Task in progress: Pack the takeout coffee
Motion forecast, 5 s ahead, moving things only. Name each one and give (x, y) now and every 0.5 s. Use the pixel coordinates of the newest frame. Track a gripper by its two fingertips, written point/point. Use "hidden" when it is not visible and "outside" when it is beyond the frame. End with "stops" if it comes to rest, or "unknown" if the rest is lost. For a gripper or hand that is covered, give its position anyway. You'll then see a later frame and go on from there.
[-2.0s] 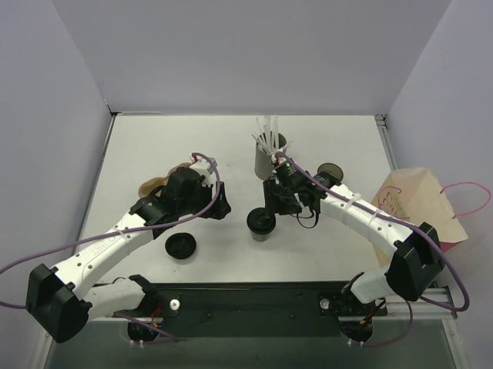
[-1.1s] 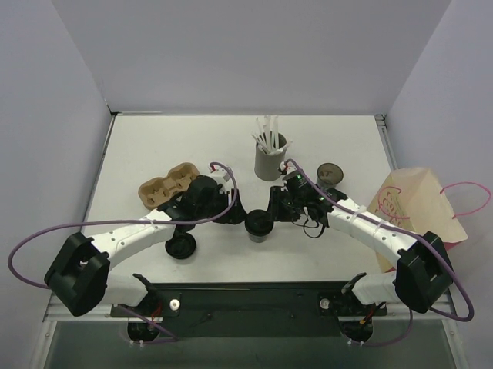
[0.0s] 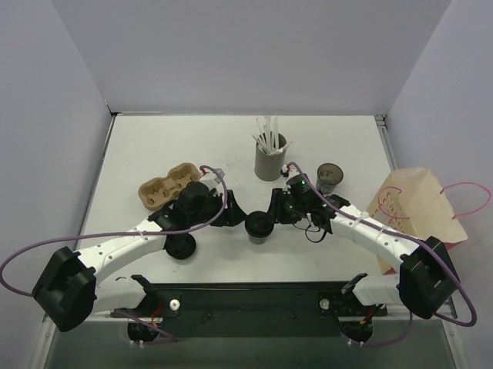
robot's left gripper: (232, 215)/(248, 216) (239, 220)/(254, 222) (243, 220)/(258, 222) (247, 220)/(259, 221) (247, 220)/(261, 221) (249, 219)/(259, 220) (251, 219)/(260, 220) (249, 219)/(257, 219) (242, 221)/(254, 221) stops
robot's right gripper: (266, 219)/(271, 219) (266, 219)/(271, 219) (266, 220)/(271, 220) (268, 221)/(273, 221) (268, 220)/(273, 221) (266, 221)/(273, 222) (272, 220)/(280, 220) (275, 229)/(280, 230) (271, 226)/(280, 228) (266, 225)/(278, 228) (263, 223)/(274, 227)

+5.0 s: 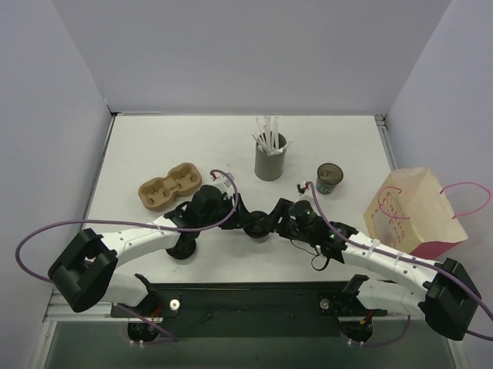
dark coffee cup with black lid: (257, 226) (253, 225) (250, 225) (248, 225) stops
robot's left gripper: (244, 221)/(256, 220) (238, 218)/(252, 218) (234, 216)/(249, 216) (232, 215)/(246, 216) (235, 215)/(247, 215) stops
robot's right gripper: (263, 222)/(274, 226) (260, 217)/(266, 217) (255, 217)/(262, 215) (253, 216)/(259, 213) (255, 209)/(264, 207) (269, 219)/(276, 221) (254, 227)/(260, 229) (254, 227)/(258, 230) (258, 223)/(261, 224) (261, 212)/(264, 213) (265, 210)/(269, 212)

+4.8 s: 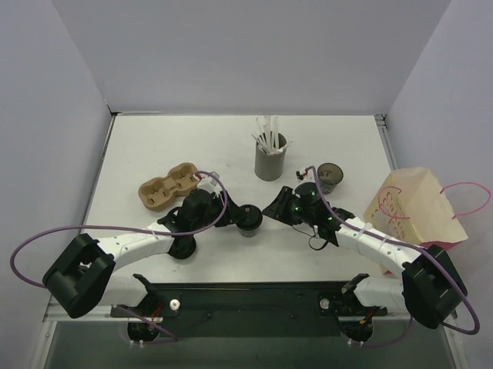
robot's right gripper: (264, 212)/(269, 214) (265, 217)/(269, 219) (254, 220)/(261, 223) (255, 218)/(260, 221) (256, 216)/(260, 218) (250, 209)/(254, 210) (249, 210)/(258, 212) (259, 213)/(265, 215) (260, 221)/(265, 223) (262, 216)/(267, 219) (260, 221)/(264, 223)

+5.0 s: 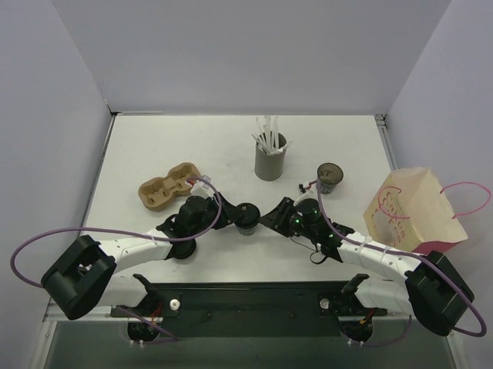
robot's right gripper: (260, 221)/(264, 223) (258, 220)/(262, 222) (256, 218)/(257, 219) (258, 220)/(258, 221) (259, 218)/(259, 219) (259, 212)/(259, 212) (261, 210)/(263, 210) (268, 212)/(275, 214) (256, 225)/(261, 227) (254, 222)/(259, 225) (253, 221)/(256, 223)

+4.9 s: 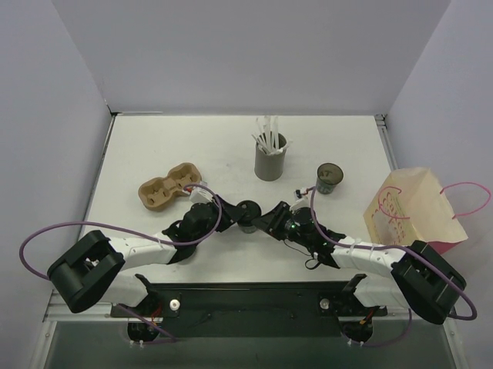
dark coffee cup with black lid: (248, 217) (248, 214) (247, 212) (250, 214) (256, 218) (257, 219) (257, 219) (259, 224) (260, 228) stops
robot's left gripper: (237, 218)/(244, 214) (237, 217)/(244, 213) (235, 216)/(243, 211) (238, 215)/(246, 211) (245, 218)/(253, 215) (246, 219)/(255, 216) (247, 218)/(255, 215) (246, 220)/(257, 218) (241, 222)/(260, 222) (219, 204)/(242, 203) (179, 206)/(206, 205)
robot's right gripper: (253, 221)/(256, 223) (255, 220)/(257, 221) (255, 218)/(256, 219) (256, 218)/(259, 220) (276, 208)/(280, 211) (271, 211)/(274, 213) (271, 213)/(273, 214) (277, 206)/(285, 208) (278, 211)/(289, 213) (264, 213)/(282, 211) (247, 225)/(270, 216)

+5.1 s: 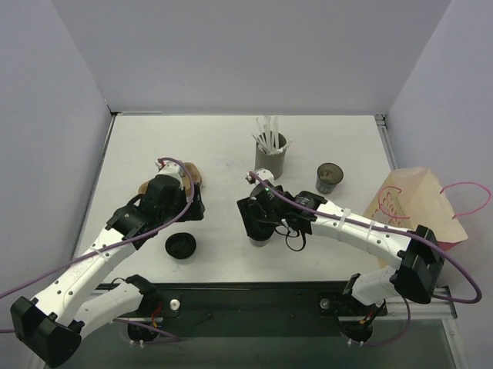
dark coffee cup with black lid: (260, 229) (257, 230) (255, 226) (257, 228) (261, 231) (265, 232) (266, 231) (255, 201) (262, 181) (289, 182) (293, 181)
robot's left gripper: (177, 208)/(204, 207) (179, 213)/(205, 213) (179, 213)/(205, 213) (176, 214)/(203, 214) (172, 213)/(198, 213) (172, 213)/(198, 213) (171, 213)/(198, 213) (164, 210)/(191, 209) (158, 208)/(185, 207) stops
robot's right gripper: (248, 226)/(270, 217) (250, 230)/(270, 222) (255, 234)/(271, 228) (242, 218)/(258, 212) (242, 233)/(257, 226) (254, 229)/(259, 227) (256, 227)/(261, 225) (256, 193)/(261, 194) (268, 166)/(272, 168) (298, 175)/(301, 178) (303, 173)/(306, 178)

